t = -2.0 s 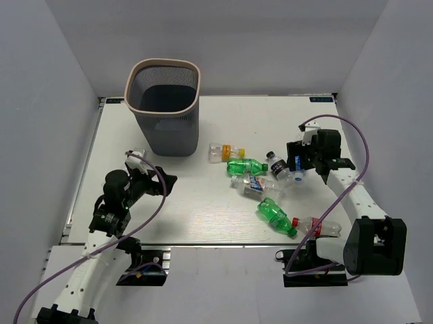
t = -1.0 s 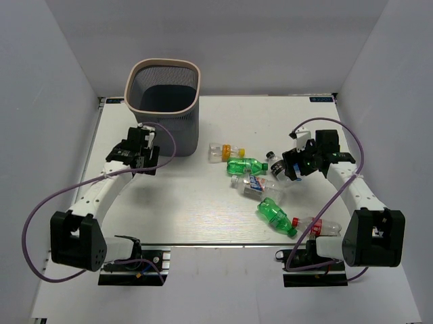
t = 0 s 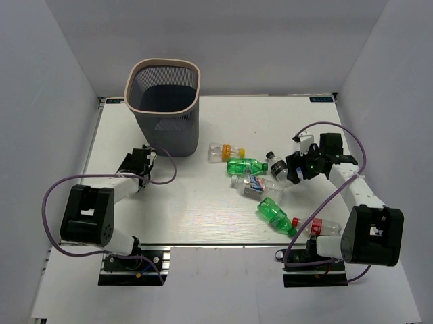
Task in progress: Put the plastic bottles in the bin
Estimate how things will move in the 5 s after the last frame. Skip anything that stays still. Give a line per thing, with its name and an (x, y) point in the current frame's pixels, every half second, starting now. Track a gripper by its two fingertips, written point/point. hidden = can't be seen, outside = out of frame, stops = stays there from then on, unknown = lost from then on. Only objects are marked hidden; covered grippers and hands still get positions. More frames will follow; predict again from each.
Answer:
clear unlabelled bottle with blue cap: hidden (160, 160) (178, 103) (186, 68) (168, 93) (177, 111) hidden hidden hidden hidden hidden
bottle with black cap and label: (280, 169) (280, 169) (280, 169) (280, 169) (280, 169) (285, 167) (271, 144) (217, 77) (178, 76) hidden hidden
robot's left gripper: (119, 175)/(132, 181) (147, 168)/(157, 177) (181, 130)/(189, 141) (186, 53)/(194, 60) (145, 59)/(169, 63) (182, 97)/(199, 110) (202, 184)/(216, 192) (200, 201)/(215, 204) (201, 201)/(215, 206) (232, 183)/(245, 193) (247, 173)/(253, 192)
robot's right gripper: (288, 178)/(305, 169) (285, 176)/(302, 167) (285, 166)/(301, 158) (283, 161)/(297, 154) (275, 161)/(290, 152) (277, 169)/(288, 161) (272, 128)/(278, 122) (209, 68)/(213, 59) (172, 77)/(175, 66) (196, 60)/(199, 57) (295, 119)/(308, 116)

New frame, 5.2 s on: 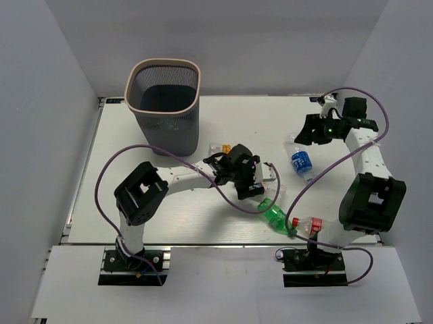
clear bottle with blue-orange label: (260, 188) (268, 190) (269, 186) (269, 176) (259, 142) (212, 94) (149, 51) hidden hidden hidden (168, 124)
water bottle with blue label: (299, 157) (299, 157) (299, 157) (299, 157) (299, 157) (299, 157) (299, 157) (301, 158) (302, 158) (260, 102) (211, 62)
robot's left gripper: (252, 175)/(255, 195) (259, 179)/(259, 198) (262, 182)/(263, 203) (259, 180)/(261, 195) (256, 140)/(264, 156) (205, 98)/(221, 108) (145, 76)/(165, 77) (147, 71)/(172, 73) (223, 131)/(236, 146) (214, 201)/(227, 214) (213, 214)/(226, 226)
robot's right gripper: (295, 140)/(307, 139) (298, 141)/(312, 138) (297, 143)/(312, 141) (296, 152)/(309, 150) (307, 145)/(326, 144) (306, 141)/(319, 141) (298, 142)/(314, 141) (301, 146)/(318, 144) (292, 155)/(305, 152) (282, 96)/(290, 91) (196, 55)/(201, 44)

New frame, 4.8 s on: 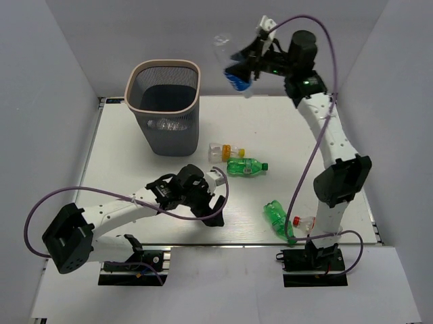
water bottle with blue label: (233, 65) (185, 59) (176, 98) (182, 108) (184, 113) (183, 117) (183, 119) (183, 119) (181, 111) hidden (181, 119)
green bottle: (247, 167) (247, 167) (247, 167) (247, 167) (247, 167) (250, 171) hidden (177, 57) (164, 99) (166, 106) (166, 107)
robot's left gripper: (211, 211)/(224, 224) (217, 214)/(231, 226) (230, 204)/(245, 215) (244, 168)/(256, 187) (244, 157)/(248, 177) (250, 167)/(252, 179) (248, 141)/(255, 154) (183, 54)/(200, 57) (154, 62)/(178, 64) (225, 119)/(239, 136) (219, 167)/(232, 182)
robot's right gripper: (226, 67)/(232, 57) (179, 58)/(184, 47) (169, 70)/(179, 54) (290, 60)/(310, 54) (300, 144)/(317, 141) (300, 150)/(315, 147) (299, 156)/(313, 152) (280, 186)/(289, 177) (274, 194)/(284, 184) (270, 210)/(279, 198) (276, 220)/(282, 212)

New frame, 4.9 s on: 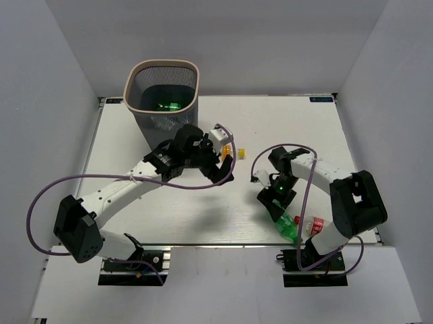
water bottle with blue label: (181, 119) (181, 119) (181, 119) (181, 118) (178, 114) (177, 111) (178, 112) stops
green bottle: (166, 107) (166, 107) (166, 107) (169, 110) (169, 115) (169, 117) (165, 119) stops
green bottle: (285, 223) (274, 182) (242, 81) (205, 57) (187, 92) (175, 116) (170, 116) stops
bottle with yellow cap and orange label: (226, 153) (226, 153) (226, 153) (226, 153) (226, 153) (226, 153) hidden hidden (218, 133) (185, 49) (172, 93)
robot's left gripper: (220, 162)/(233, 177) (212, 189)/(225, 203) (215, 199)/(228, 213) (218, 206)/(231, 220) (218, 187)/(231, 204) (228, 157)/(237, 176) (226, 139)/(234, 158) (221, 143)/(226, 157) (235, 147)/(240, 159) (200, 49)/(216, 55) (155, 65)/(181, 66)
robot's right gripper: (274, 221)/(282, 210) (263, 180)/(269, 170) (236, 79)/(247, 67) (195, 37)/(208, 22) (176, 72)/(188, 58) (279, 35)/(279, 35) (303, 132)/(303, 132) (310, 134)/(311, 134) (299, 156)/(312, 152) (307, 175)/(307, 175) (303, 189)/(313, 177)

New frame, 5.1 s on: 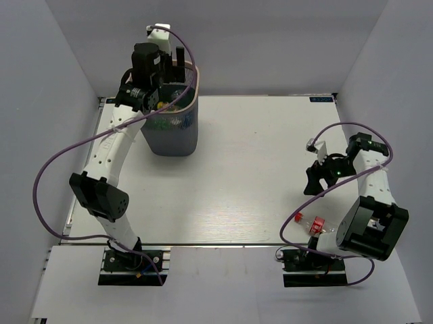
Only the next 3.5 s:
bottle with yellow cap and orange label: (170, 105) hidden (173, 114) stops
bottle with red cap and label: (318, 225) (318, 225) (319, 227) (296, 144) (217, 74) (184, 74) (174, 92) (173, 117)
robot's left gripper: (157, 63)/(182, 66) (225, 117)/(237, 131) (224, 160)/(235, 174) (210, 200)/(221, 211) (209, 206)/(221, 216) (209, 209)/(222, 218) (210, 204)/(224, 214) (215, 177)/(230, 189)
robot's right gripper: (304, 192)/(313, 179) (309, 230)/(312, 212) (311, 236)/(314, 222) (287, 148)/(293, 133) (204, 69)/(211, 52) (168, 68)/(176, 53) (179, 67)/(192, 49) (256, 142)/(274, 130)

